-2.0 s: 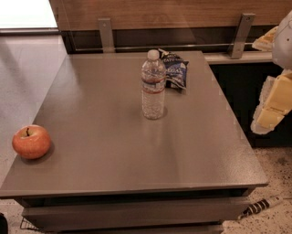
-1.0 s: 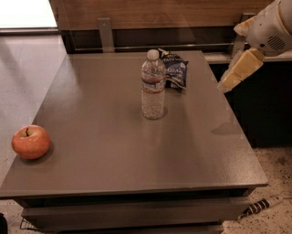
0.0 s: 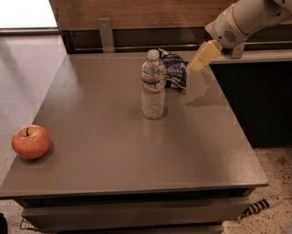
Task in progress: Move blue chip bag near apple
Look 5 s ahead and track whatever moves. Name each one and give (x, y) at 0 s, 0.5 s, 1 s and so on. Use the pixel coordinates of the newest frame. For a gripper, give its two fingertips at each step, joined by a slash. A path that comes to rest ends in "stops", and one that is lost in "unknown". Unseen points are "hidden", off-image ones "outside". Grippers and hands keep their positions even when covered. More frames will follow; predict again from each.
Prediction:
robot gripper: (191, 69)/(206, 28) (184, 72)/(201, 32) (177, 72)/(196, 37) (173, 75)/(190, 45) (168, 78)/(181, 52) (164, 80)/(170, 62) (163, 79)/(165, 69) stops

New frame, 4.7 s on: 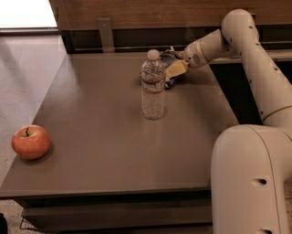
blue chip bag: (165, 69) (165, 69) (179, 60) (197, 49) (211, 42) (224, 43) (229, 48) (217, 62) (204, 77) (181, 90) (160, 90)
robot gripper: (162, 77)/(163, 69) (162, 77)/(164, 69) (176, 67)/(178, 59) (194, 55)/(196, 47) (209, 48)/(211, 40) (219, 51)/(222, 42) (224, 57)/(227, 47) (212, 73)/(215, 63) (200, 90)/(204, 78) (179, 105)/(182, 92) (161, 107)/(163, 93)

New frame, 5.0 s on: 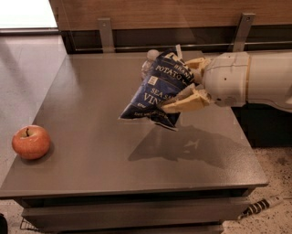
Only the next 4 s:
blue chip bag: (160, 90) (144, 92) (135, 93) (127, 96) (115, 100) (101, 106) (84, 115) (82, 112) (78, 104)
robot gripper: (161, 107)/(163, 93) (147, 111)/(147, 96) (139, 114)/(138, 97) (131, 116)/(130, 100) (119, 120)/(118, 103) (105, 125)/(104, 109) (88, 133)/(87, 118) (86, 131)/(85, 116) (81, 125)/(80, 109)

